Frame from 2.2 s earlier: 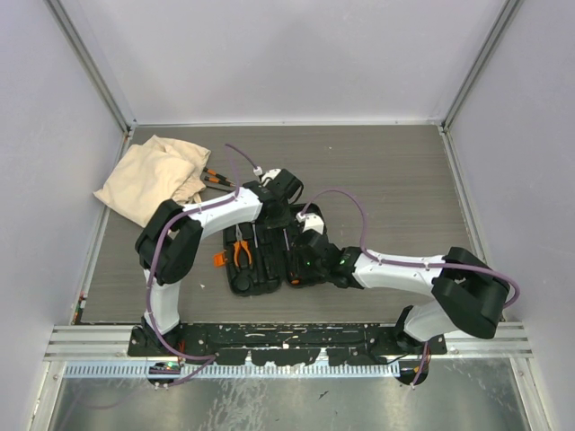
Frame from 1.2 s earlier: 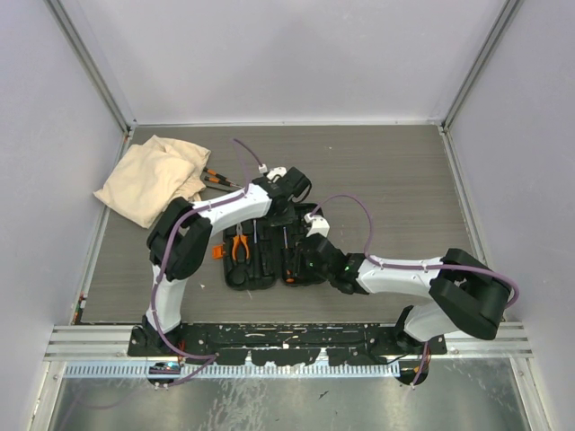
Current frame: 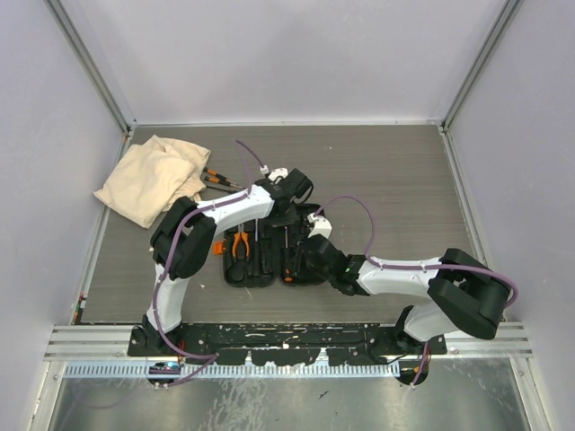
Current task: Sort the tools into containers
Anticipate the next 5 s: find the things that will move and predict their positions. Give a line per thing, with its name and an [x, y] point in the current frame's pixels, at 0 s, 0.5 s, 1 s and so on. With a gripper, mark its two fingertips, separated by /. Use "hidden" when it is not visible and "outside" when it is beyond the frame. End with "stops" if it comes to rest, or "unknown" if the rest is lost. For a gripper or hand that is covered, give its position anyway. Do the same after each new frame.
black tool case: [274, 245] [275, 246] [284, 248] [293, 251] [299, 252] [297, 253] [293, 256] stops
black-orange screwdriver with silver shaft: [287, 255] [288, 255] [297, 255] [305, 255] [311, 255] [310, 255] [306, 256] stops
robot's left gripper: [284, 231]/[285, 230] [286, 228]/[295, 227] [271, 207]/[286, 204] [242, 217]/[258, 214] [235, 228]/[249, 226] [233, 233]/[246, 232] [220, 248]/[232, 247] [216, 214]/[236, 209] [216, 210]/[233, 200] [228, 204]/[242, 193] [235, 202]/[247, 190]
robot's right gripper: [289, 267]/[295, 267] [290, 266]/[296, 266] [298, 267]/[303, 267] [320, 268]/[331, 267] [327, 251]/[340, 252] [325, 257]/[339, 258] [324, 260]/[337, 261] stops

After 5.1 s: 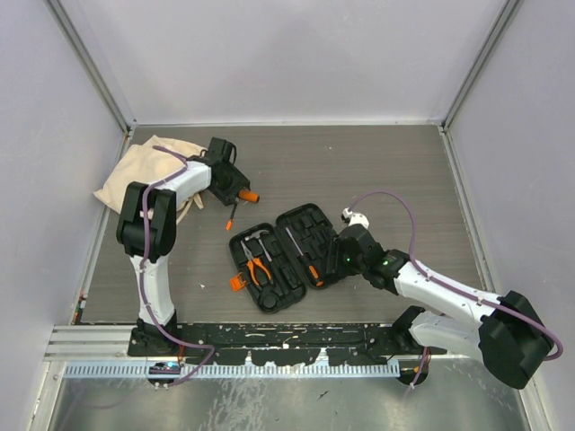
large orange-handled screwdriver: [232, 191] [235, 188] [237, 185] [238, 182] [238, 181] [239, 181] [241, 181] [242, 181] [244, 181] stops
thin tester screwdriver with orange cap: [232, 215] [245, 211] stops
robot's left gripper: [237, 201]/[248, 189] [243, 198]/[252, 188] [246, 195]/[251, 189] [243, 199]/[252, 190] [241, 195]/[252, 184] [249, 191]/[259, 181] [246, 195]/[257, 185] [247, 200]/[256, 191] [249, 198]/[257, 190] stops

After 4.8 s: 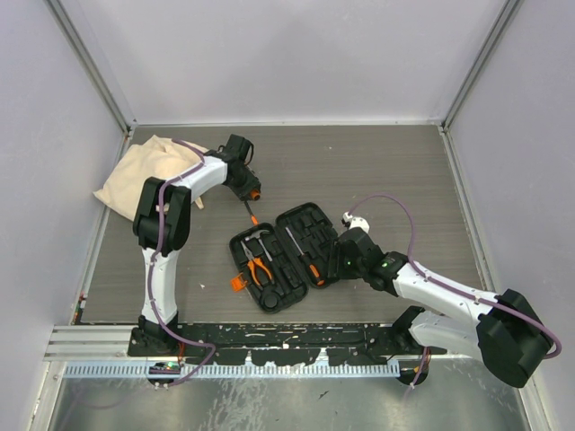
large orange-handled screwdriver: [248, 181] [249, 181] [245, 169] [273, 159] [298, 165] [301, 187] [301, 214] [304, 228] [306, 243] [308, 249] [312, 229]
robot's left gripper: [251, 198]/[257, 192] [250, 197]/[255, 192] [243, 178]/[249, 174] [266, 178]/[273, 177] [291, 192]/[298, 193] [281, 213]/[286, 217] [277, 238]/[282, 243] [279, 256]/[284, 261] [280, 261]/[284, 266] [276, 246]/[287, 259] [235, 203]/[258, 212]
robot's right gripper: [326, 268]/[340, 268] [326, 268]/[340, 268] [327, 263]/[341, 263] [334, 247]/[347, 249] [345, 225]/[358, 225] [320, 239]/[332, 222] [309, 236]/[311, 215] [311, 240]/[308, 223] [315, 238]/[314, 236] [317, 241]/[317, 240] [321, 238]/[321, 237]

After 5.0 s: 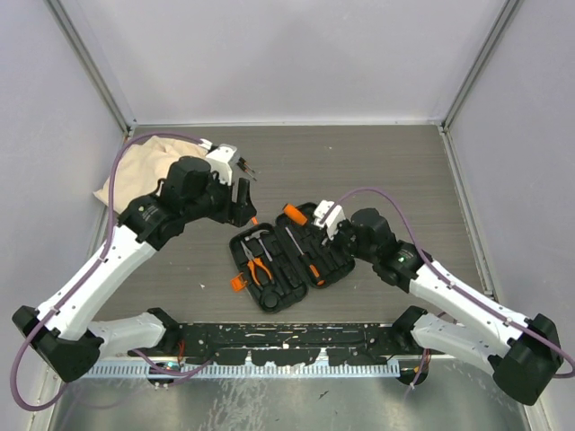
large orange-handled screwdriver: [313, 227] [314, 227] [317, 229] [318, 225] [318, 225] [318, 226] [316, 230] [315, 233] [309, 244] [304, 241] [305, 244]
robot's left gripper: [233, 203]/[256, 211] [233, 208]/[256, 214] [217, 236]/[238, 234] [215, 254]/[233, 249] [225, 258]/[237, 255] [234, 252]/[238, 251] [234, 245]/[237, 245] [226, 236]/[230, 235] [220, 234]/[230, 232] stops
robot's right gripper: [322, 238]/[322, 237] [321, 242]/[322, 241] [322, 246]/[323, 246] [322, 244]/[323, 243] [322, 243]/[323, 243] [322, 244]/[323, 244] [322, 244]/[323, 243] [320, 247]/[320, 247] [313, 258]/[313, 258] [305, 256]/[306, 256] [301, 249]/[307, 250]

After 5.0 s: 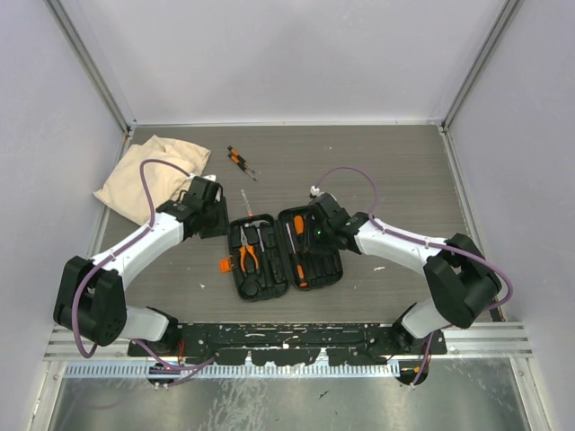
robot's left gripper: [219, 233]/[229, 231] [226, 213]/[237, 211] [237, 211]/[251, 210] [236, 216]/[250, 214] [238, 216]/[252, 214] [250, 212]/[263, 211] [250, 214]/[263, 213] stops
robot's right gripper: [301, 250]/[308, 250] [309, 239]/[320, 239] [306, 253]/[313, 252] [307, 259]/[311, 259] [306, 256]/[313, 256] [307, 258]/[313, 258] [309, 265]/[314, 264] [311, 265]/[312, 265] [308, 261]/[310, 261] [307, 258]/[309, 258] [307, 251]/[316, 250]

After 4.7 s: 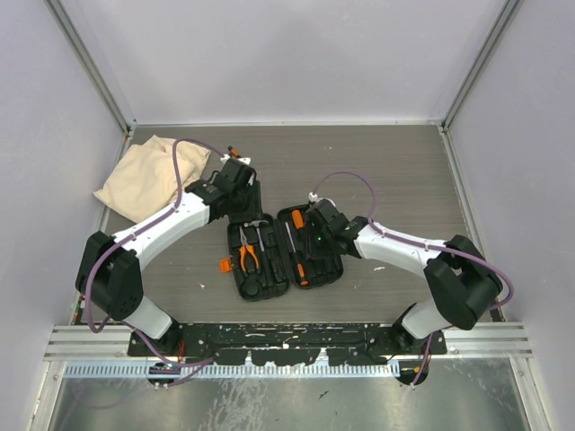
robot's left gripper: [249, 218]/[262, 217] [254, 211]/[266, 210] [275, 203]/[287, 204] [289, 210]/[299, 211] [290, 214]/[300, 214] [292, 214]/[301, 215] [292, 217]/[300, 218] stops
robot's right gripper: [304, 256]/[312, 255] [312, 242]/[322, 242] [327, 238]/[344, 237] [322, 248]/[338, 247] [317, 250]/[322, 250] [315, 255]/[317, 255] [310, 256]/[312, 256] stops

